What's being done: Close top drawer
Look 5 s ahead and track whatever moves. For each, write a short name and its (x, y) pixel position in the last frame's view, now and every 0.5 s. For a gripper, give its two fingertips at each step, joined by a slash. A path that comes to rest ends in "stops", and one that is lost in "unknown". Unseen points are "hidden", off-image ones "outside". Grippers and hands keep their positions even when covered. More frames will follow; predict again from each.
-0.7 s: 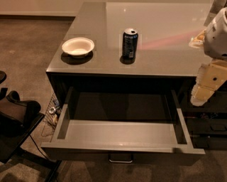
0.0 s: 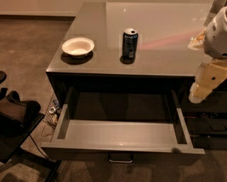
dark gray drawer with metal handle: (122, 125) (122, 125) (122, 125) (122, 125) (122, 125) (122, 125) (122, 125) (122, 125) (122, 125) (122, 118) (122, 109)
robot gripper: (189, 46)/(194, 100) (195, 74)/(198, 104) (201, 102)/(202, 107) (206, 128)/(207, 133) (200, 137)/(200, 143) (190, 169)/(190, 172) (177, 181)/(178, 181) (164, 179)/(165, 180) (153, 171)/(153, 176) (148, 161)/(149, 166) (142, 149)/(142, 153)

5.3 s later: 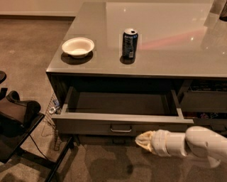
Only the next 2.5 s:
dark gray drawer with metal handle: (122, 106) (122, 103) (122, 98) (122, 97) (122, 93) (122, 88)
robot gripper: (136, 138)/(136, 142) (130, 128)/(130, 131) (128, 122)/(128, 125) (126, 122)/(126, 125) (125, 119)/(125, 122) (129, 109)/(129, 112)

